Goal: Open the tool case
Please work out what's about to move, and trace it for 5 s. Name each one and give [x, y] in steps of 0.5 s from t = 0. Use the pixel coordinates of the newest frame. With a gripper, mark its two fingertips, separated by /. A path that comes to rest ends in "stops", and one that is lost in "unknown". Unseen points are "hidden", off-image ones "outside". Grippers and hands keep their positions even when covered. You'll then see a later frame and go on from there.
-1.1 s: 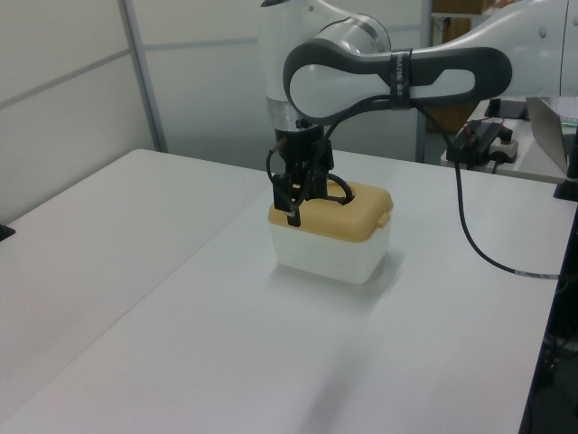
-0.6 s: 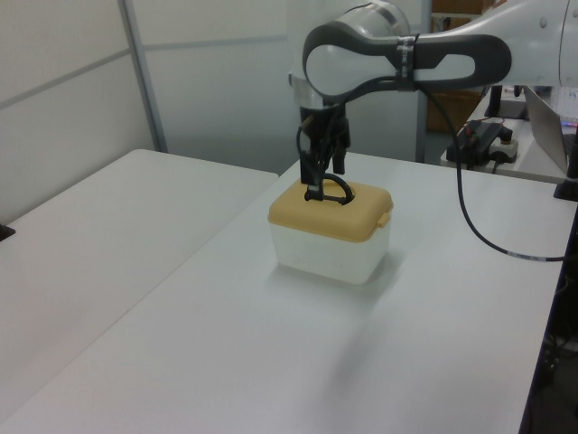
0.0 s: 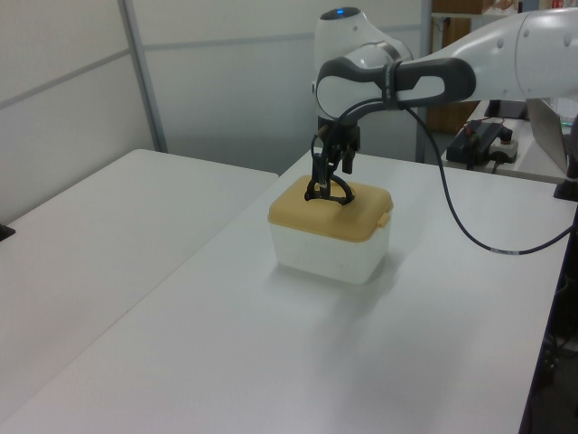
yellow case lid with black handle: [331, 207] [331, 207] [331, 207] [331, 207] [331, 207] [322, 198] [297, 198] [270, 263] [283, 307] [285, 320] [285, 325]
gripper: [347, 173]/[327, 194] [367, 166]/[352, 187] [349, 174]/[332, 193] [341, 182]/[330, 194] [333, 185]/[331, 187] [328, 176]/[326, 178] [295, 173]/[293, 175] [272, 239]/[270, 241] [279, 284]/[277, 287] [285, 295]/[283, 298] [281, 281]/[275, 293]

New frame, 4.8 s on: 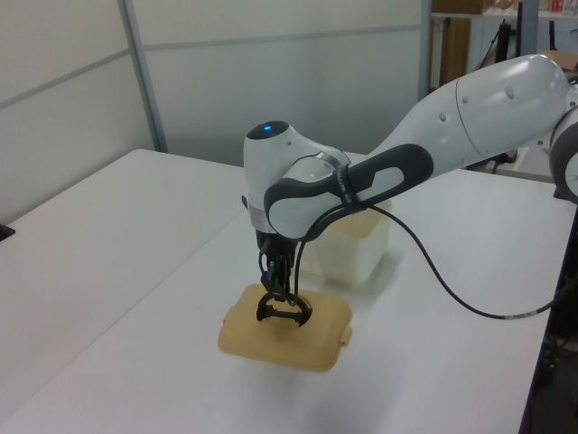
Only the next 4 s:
gripper: [285, 291]/[280, 299] [284, 240]/[272, 261] [314, 177]/[295, 201] [326, 161]/[306, 184] [346, 149]/[323, 167] [349, 158]/[326, 175] [328, 174]/[308, 193] [328, 174]/[308, 193] [335, 173]/[316, 192]

